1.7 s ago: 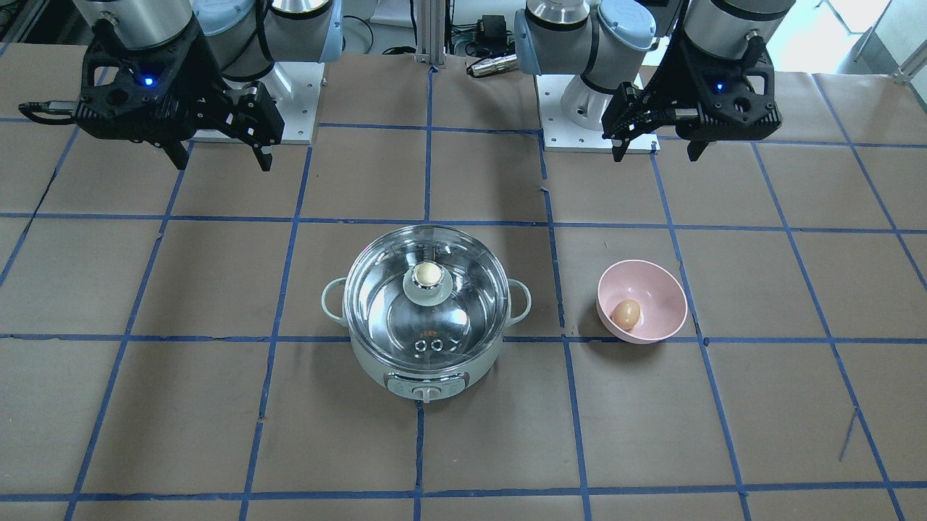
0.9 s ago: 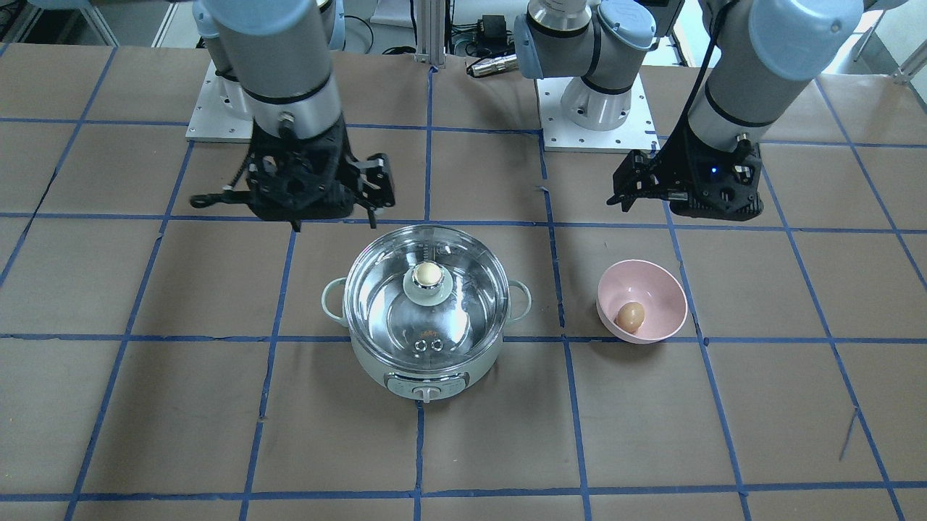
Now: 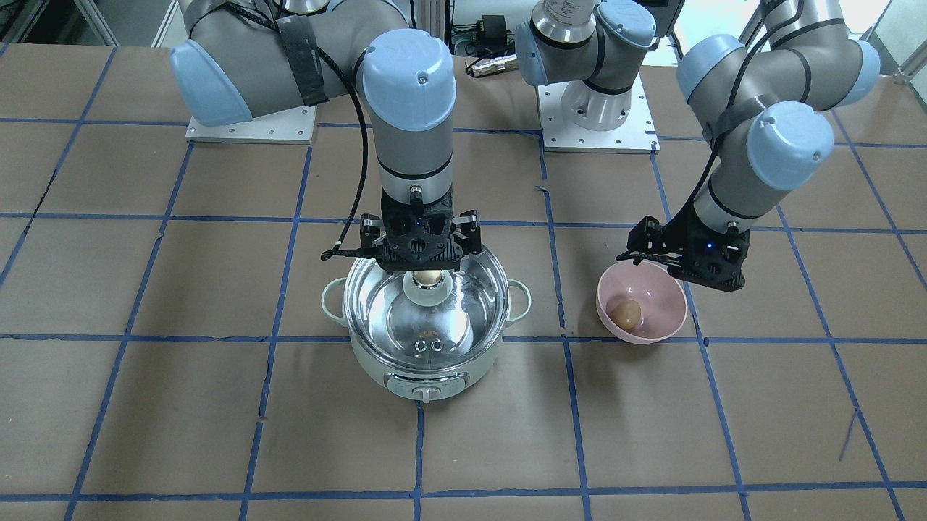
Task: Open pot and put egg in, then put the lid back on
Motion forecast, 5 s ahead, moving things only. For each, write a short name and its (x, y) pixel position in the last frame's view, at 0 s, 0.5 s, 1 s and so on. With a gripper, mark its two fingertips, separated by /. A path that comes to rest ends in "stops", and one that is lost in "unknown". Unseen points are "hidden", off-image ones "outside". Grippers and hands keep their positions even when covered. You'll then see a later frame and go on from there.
glass pot lid: (426, 295) (426, 295) (426, 295) (426, 295) (426, 295) (381, 255) (262, 200) (237, 195) (219, 191) stops
robot's left gripper: (689, 280)/(636, 265) (682, 298)/(631, 280) (678, 305)/(627, 286) (670, 308)/(621, 289) (667, 309)/(618, 290) (659, 310)/(612, 292) (660, 312)/(612, 296) (661, 316)/(612, 301) (658, 314)/(610, 302) (655, 317)/(609, 306) (656, 322)/(610, 311)
robot's right gripper: (453, 269)/(392, 271) (454, 274)/(393, 273) (453, 281)/(398, 279) (455, 286)/(404, 285) (445, 288)/(412, 287) (417, 249)/(380, 247) (286, 184)/(244, 179) (235, 172)/(192, 169) stops

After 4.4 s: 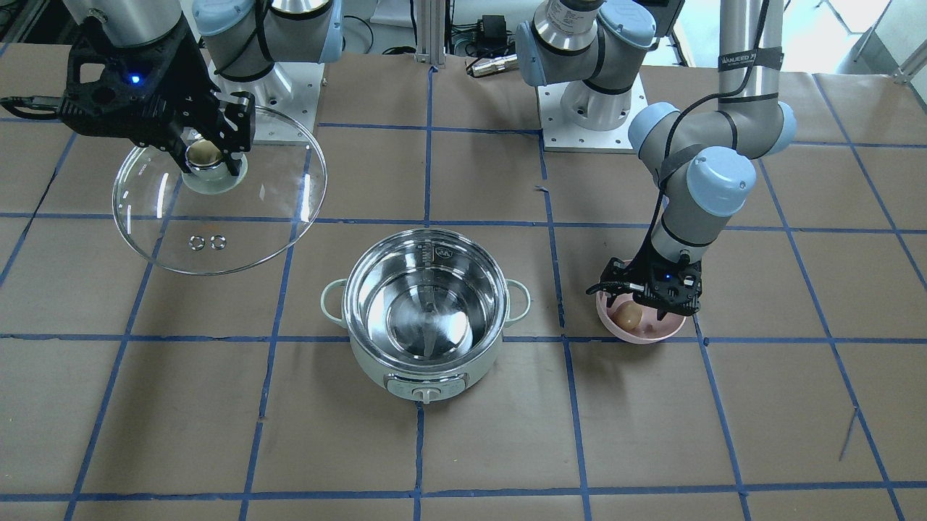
brown egg: (627, 314) (627, 314) (629, 315) (630, 316) (632, 317) (635, 318) (622, 311) (606, 303) (573, 295) (505, 290) (469, 297)
robot's left gripper: (655, 317)/(609, 305) (656, 322)/(610, 310) (654, 323)/(610, 312) (643, 323)/(616, 316) (642, 322)/(617, 316) (646, 323)/(621, 317) (650, 319)/(623, 314) (642, 305)/(613, 300) (587, 298)/(556, 294) (516, 290)/(484, 287) (484, 298)/(453, 297)

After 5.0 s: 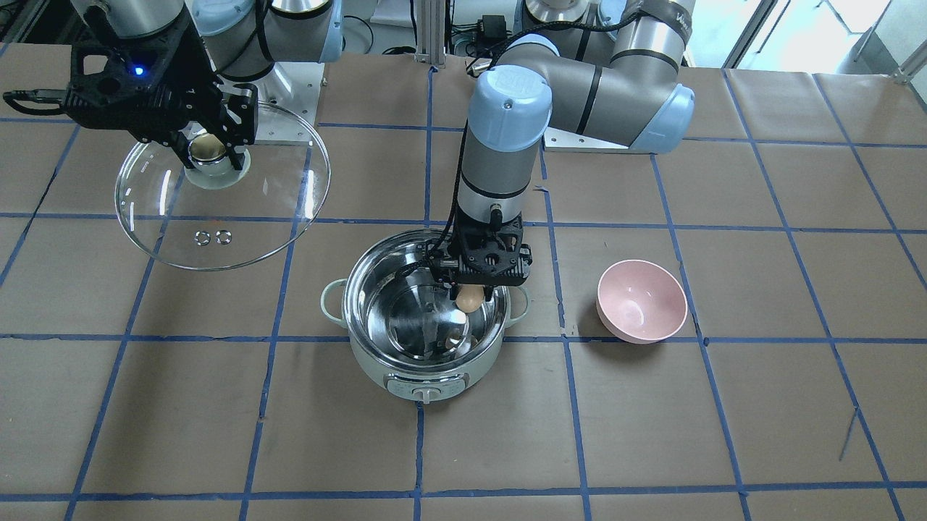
glass pot lid: (223, 187) (224, 187) (224, 187) (239, 205) (260, 230) (281, 255) (337, 286) (383, 304) (409, 304) (431, 304) (430, 304)
brown egg: (469, 297) (469, 300) (469, 304) (470, 309) (471, 315) stops
robot's left gripper: (484, 298)/(453, 297) (480, 306)/(450, 306) (481, 305)/(452, 306) (489, 303)/(449, 303) (508, 295)/(462, 297) (582, 249)/(530, 252) (656, 169)/(596, 172) (702, 154)/(633, 158) (680, 167)/(608, 169) (694, 167)/(622, 168) (697, 164)/(626, 165)
robot's right gripper: (237, 165)/(193, 163) (238, 167)/(195, 165) (239, 167)/(196, 165) (235, 171)/(191, 170) (262, 215)/(218, 217) (297, 234)/(255, 237) (369, 279)/(330, 282) (428, 290)/(392, 289) (450, 291)/(416, 289) stops

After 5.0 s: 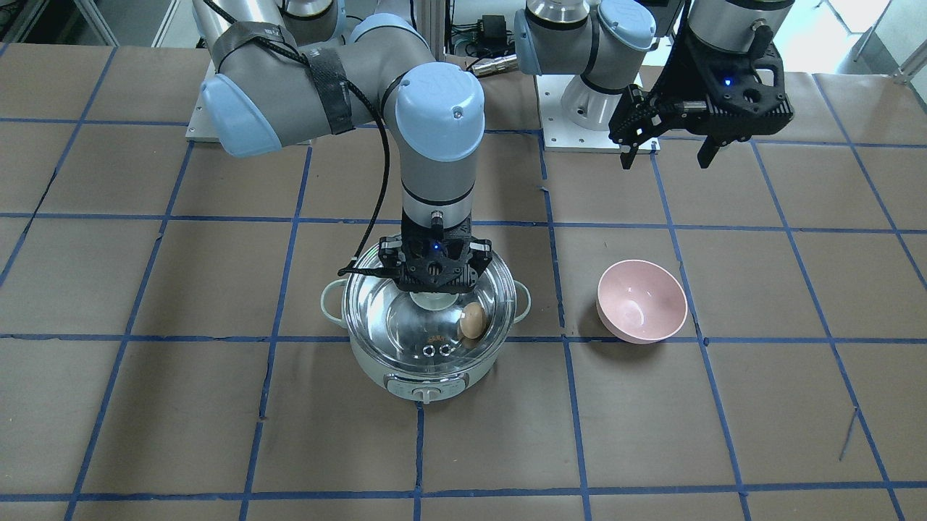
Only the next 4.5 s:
robot's right gripper: (450, 291)/(416, 289) (444, 283)/(410, 282) (442, 282)/(409, 282) (444, 286)/(410, 286) (441, 290)/(407, 290) (439, 292)/(406, 291) (436, 293)/(396, 292) (425, 268)/(358, 264) (309, 162)/(233, 157) (257, 147)/(180, 143)

